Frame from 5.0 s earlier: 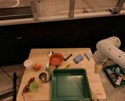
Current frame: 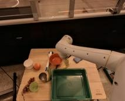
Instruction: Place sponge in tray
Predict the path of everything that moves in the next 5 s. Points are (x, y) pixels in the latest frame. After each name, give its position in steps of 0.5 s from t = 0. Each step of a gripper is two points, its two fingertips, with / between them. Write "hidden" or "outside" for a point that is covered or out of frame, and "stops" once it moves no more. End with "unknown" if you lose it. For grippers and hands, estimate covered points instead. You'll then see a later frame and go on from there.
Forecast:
robot's right gripper: (66, 66)/(59, 55) (63, 66)/(55, 56) (59, 66)/(51, 57) (57, 66)/(49, 57) (55, 66)/(46, 57) (53, 66)/(45, 57) (52, 66)/(43, 58) (50, 67)/(42, 59) (52, 67)/(44, 58) (62, 65)/(54, 56) (73, 64)/(65, 55)

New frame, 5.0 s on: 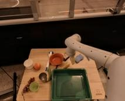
robot's right gripper: (73, 64)/(65, 55) (79, 65)/(72, 56) (80, 65)/(74, 57) (80, 65)/(75, 59) (78, 63)/(77, 61) (78, 60)/(78, 60) (79, 58)/(79, 58) (80, 57)/(79, 57) (80, 57)/(79, 56) (79, 58)/(79, 58) (78, 61)/(77, 60)

